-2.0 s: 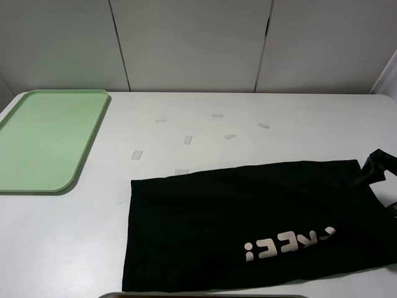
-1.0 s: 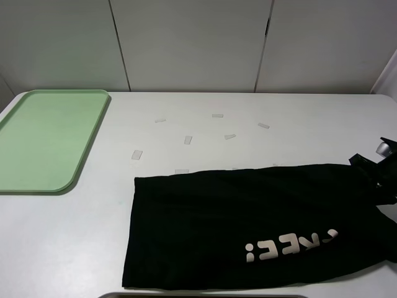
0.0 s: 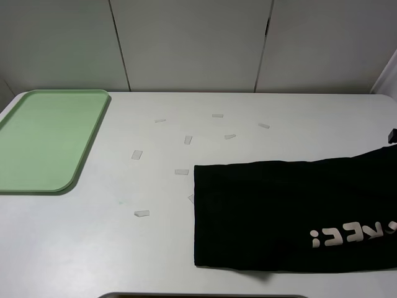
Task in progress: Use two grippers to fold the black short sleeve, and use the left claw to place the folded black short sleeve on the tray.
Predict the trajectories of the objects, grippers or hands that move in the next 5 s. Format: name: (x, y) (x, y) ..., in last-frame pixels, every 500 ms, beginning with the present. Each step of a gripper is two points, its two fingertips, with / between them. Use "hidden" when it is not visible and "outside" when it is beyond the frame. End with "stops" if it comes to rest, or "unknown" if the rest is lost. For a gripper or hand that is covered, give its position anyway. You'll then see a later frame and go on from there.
black short-sleeve shirt: (301, 214) (297, 214) (293, 215) (289, 215) (284, 213) (282, 212) stops
right gripper: outside outside outside (313, 165)/(319, 166) (285, 156)/(320, 158) (295, 155)/(344, 160) (307, 177)/(356, 190) (304, 188)/(351, 205) (303, 183)/(348, 200) (326, 142)/(357, 149) outside

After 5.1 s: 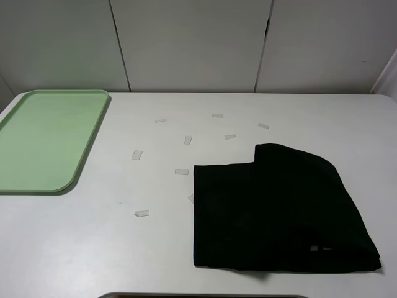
left gripper: outside outside outside outside outside outside outside outside (144, 141)/(130, 145) (190, 164)/(149, 174) (204, 181)/(166, 190)

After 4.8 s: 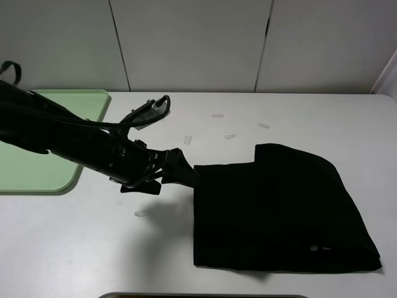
black short-sleeve shirt: (280, 213) (280, 213) (280, 213) (279, 213) (218, 196) (187, 183) (194, 177) (202, 172) (213, 172) (225, 176) (239, 183)
left gripper: (200, 182)/(160, 189) (214, 180)/(180, 191) (234, 181)/(202, 194) (214, 189)/(207, 193) (163, 171)/(158, 173) (142, 158)/(139, 160) (170, 140)/(166, 143) (197, 122)/(194, 125) (222, 122)/(219, 125) (247, 135)/(243, 138) (270, 160)/(266, 163)

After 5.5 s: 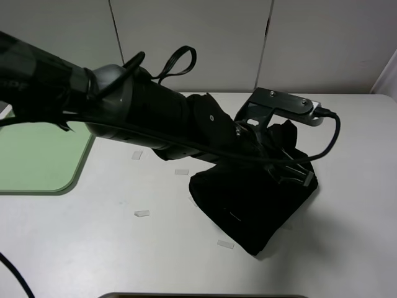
black short-sleeve shirt: (253, 191) (259, 194) (270, 198) (277, 201) (281, 203) (283, 203) (280, 196) (279, 193) (279, 193) (279, 194) (289, 210)
left gripper: (294, 186)/(290, 189) (302, 196)/(298, 198) (317, 204)/(314, 207) (326, 212)/(322, 216) (329, 222)/(324, 226) (337, 232)/(325, 240) (373, 209)/(343, 228) (372, 152)/(341, 179) (317, 110)/(297, 136) (300, 154)/(282, 176) (322, 198)/(299, 214)

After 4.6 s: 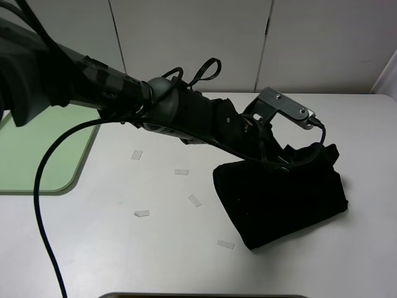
black short-sleeve shirt: (279, 194) (290, 212) (293, 216) (293, 216) (293, 216) (293, 216) (293, 216) (293, 216) (293, 216) (293, 216) (298, 220)
left gripper: (298, 160)/(280, 181) (325, 203)/(301, 219) (325, 215)/(302, 229) (325, 219)/(303, 233) (324, 221)/(302, 235) (339, 172)/(319, 194) (270, 120)/(264, 122) (264, 132)/(244, 129) (265, 150)/(239, 145) (273, 173)/(248, 169) (281, 191)/(256, 186)

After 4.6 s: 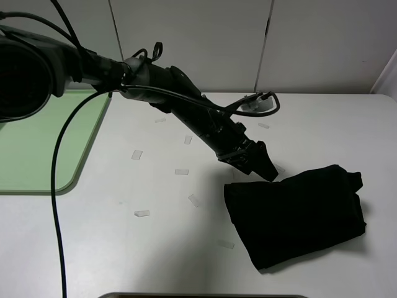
black short-sleeve shirt: (293, 216) (299, 220) (304, 224) (304, 223) (303, 223) (304, 223) (299, 215) (289, 201) (267, 183) (226, 162) (158, 149)
left gripper: (275, 178)/(249, 173) (283, 195)/(258, 189) (289, 208)/(266, 201) (287, 202)/(265, 195) (282, 199)/(261, 193) (284, 207)/(270, 203) (279, 198)/(271, 198) (274, 186)/(268, 186) (255, 170)/(249, 172) (214, 155)/(210, 157) (144, 149)/(139, 153)

